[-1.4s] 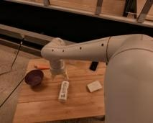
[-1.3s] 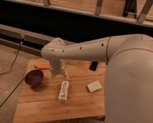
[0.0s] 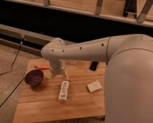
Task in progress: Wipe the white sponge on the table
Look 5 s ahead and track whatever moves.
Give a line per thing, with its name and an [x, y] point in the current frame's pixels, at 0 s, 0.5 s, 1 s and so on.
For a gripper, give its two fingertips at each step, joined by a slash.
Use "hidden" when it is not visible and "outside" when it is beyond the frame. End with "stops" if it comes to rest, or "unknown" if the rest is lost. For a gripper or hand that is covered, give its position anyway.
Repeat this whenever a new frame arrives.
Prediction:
robot's right gripper: [53, 81]/[68, 79] [53, 81]/[68, 79] [53, 81]/[68, 79] [53, 81]/[68, 79] [53, 81]/[68, 79] [56, 81]/[71, 80] [65, 79]/[79, 79] [76, 80]/[89, 82] [80, 81]/[93, 84] [84, 84]/[97, 87] [87, 86]/[99, 90]

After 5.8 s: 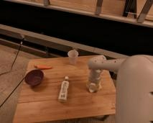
white sponge: [94, 86] [94, 86] [94, 87] [97, 87] [100, 88] [101, 86] [100, 82] [98, 79] [91, 79] [86, 81] [83, 86]
robot's right gripper: [87, 87]/[99, 91] [92, 89]/[95, 90] [93, 89]/[94, 89] [96, 91]/[97, 91] [100, 91]/[101, 91] [100, 88]/[101, 88] [97, 84]/[98, 84] [91, 81]/[92, 81] [84, 81]/[85, 81] [79, 85]/[80, 85] [78, 89]/[79, 89]

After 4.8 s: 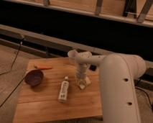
white sponge: [84, 83] [82, 89] [83, 96] [90, 97] [98, 98] [100, 94] [100, 89] [99, 84] [96, 82] [93, 81] [89, 81]
robot's right gripper: [78, 87]/[79, 88] [77, 92]/[78, 92] [80, 99]/[81, 99] [87, 102]/[88, 102] [95, 100]/[96, 101] [99, 95]/[100, 95] [97, 90]/[98, 90] [94, 86]/[95, 86] [90, 84]/[91, 84] [85, 85]/[86, 85] [81, 85]/[82, 85]

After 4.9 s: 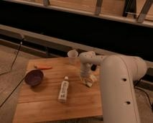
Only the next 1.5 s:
white sponge: [90, 81] [86, 82] [84, 88] [81, 94]
robot's right gripper: [82, 85]/[83, 85] [78, 87]/[79, 87] [75, 93]/[76, 93] [74, 98]/[75, 98]

